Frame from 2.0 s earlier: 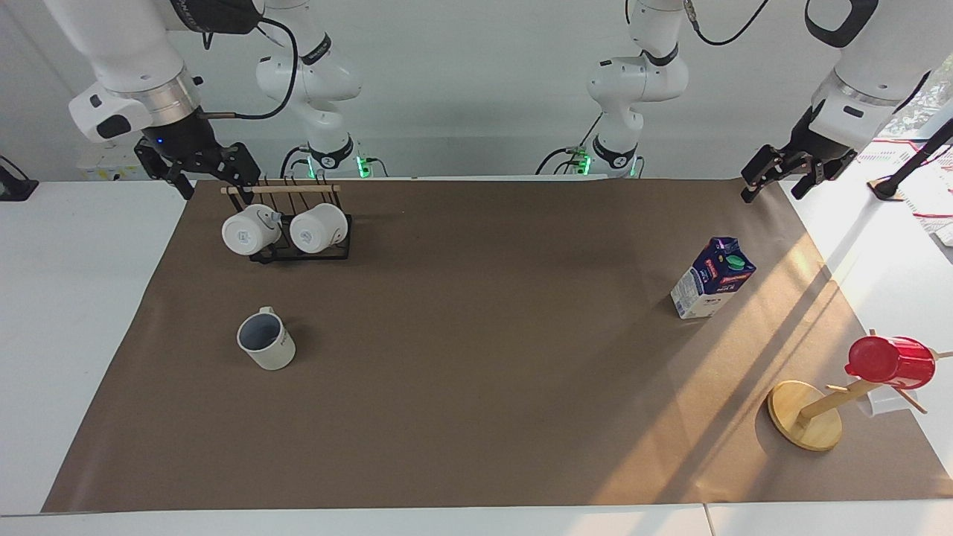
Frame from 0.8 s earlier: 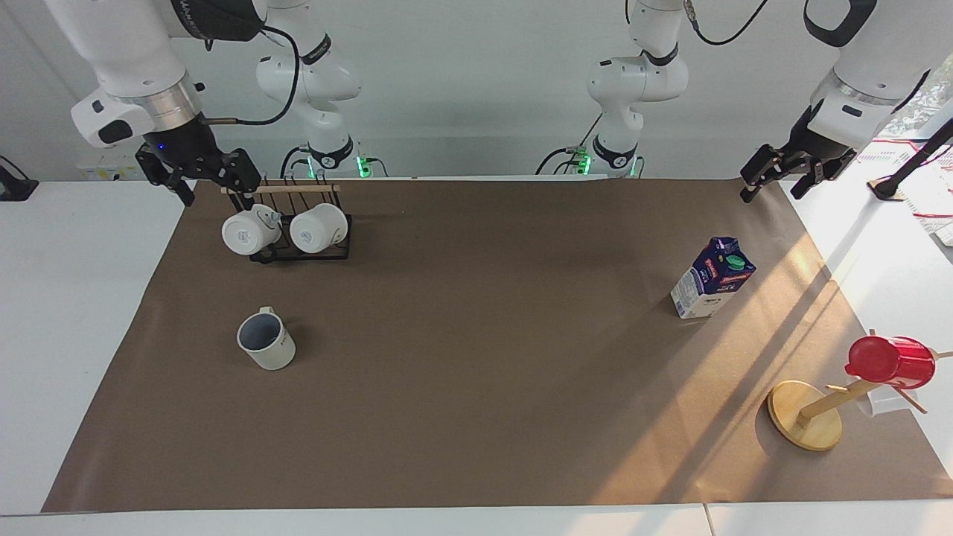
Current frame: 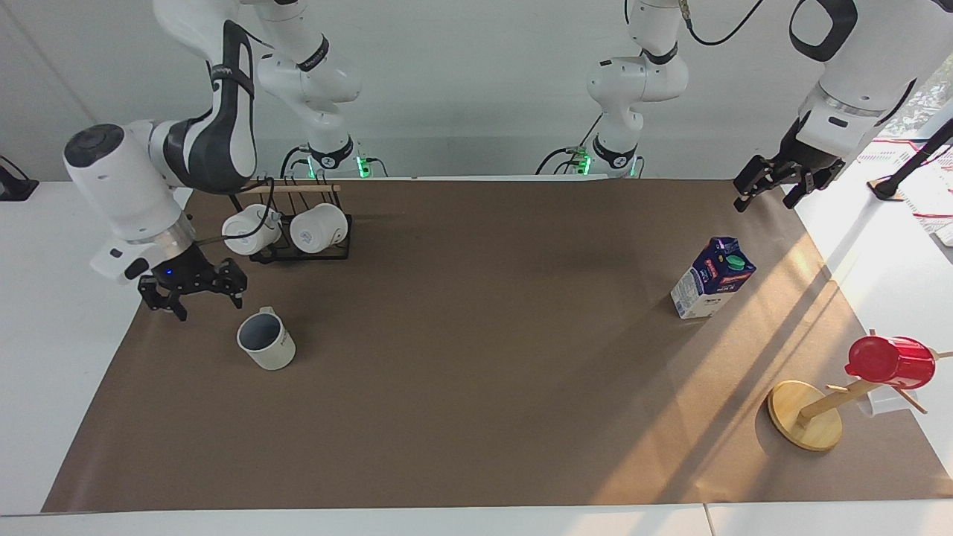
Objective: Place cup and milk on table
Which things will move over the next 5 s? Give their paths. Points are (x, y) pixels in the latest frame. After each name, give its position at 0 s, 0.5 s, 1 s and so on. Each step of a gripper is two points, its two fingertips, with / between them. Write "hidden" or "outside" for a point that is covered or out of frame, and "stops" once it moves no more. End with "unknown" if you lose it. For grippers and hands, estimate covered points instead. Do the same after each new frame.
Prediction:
white cup with dark interior: (267, 339) (267, 339) (267, 339) (273, 323) (349, 307) (434, 299) (465, 300) stops
blue and white milk carton: (712, 280) (712, 280) (712, 280) (715, 282) (725, 278) (716, 269) (648, 266) (584, 275) (543, 289) (526, 293) (520, 291)
robot's left gripper: (742, 209)/(788, 205) (723, 238)/(765, 233) (710, 263)/(750, 258) (719, 270)/(744, 266) (738, 266)/(756, 263) (732, 246)/(752, 244) (653, 247)/(673, 246) (580, 253)/(599, 251) (534, 276)/(554, 274) (519, 279)/(539, 277) (514, 277)/(533, 276)
robot's right gripper: (186, 317)/(238, 306) (210, 341)/(257, 329) (235, 348)/(256, 342) (246, 340)/(248, 339) (321, 312)/(323, 312) (419, 302)/(421, 301) (447, 304)/(449, 303) (446, 305)/(460, 303) (359, 295)/(408, 295) (260, 257)/(311, 265) (188, 198)/(242, 207)

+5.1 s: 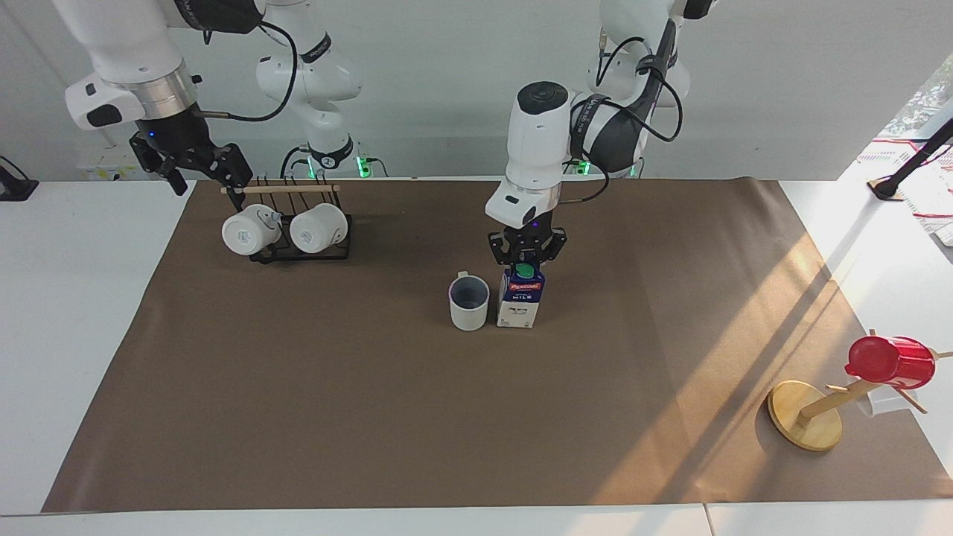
robot's left gripper: (513, 277)/(534, 275) (507, 272)/(552, 266) (588, 254)/(634, 242) (676, 242)/(723, 235) (730, 209)/(781, 205) (732, 209)/(782, 206) (753, 203)/(804, 201) (759, 198)/(810, 197) (759, 192)/(809, 191) (750, 189)/(798, 189) (749, 188)/(797, 189)

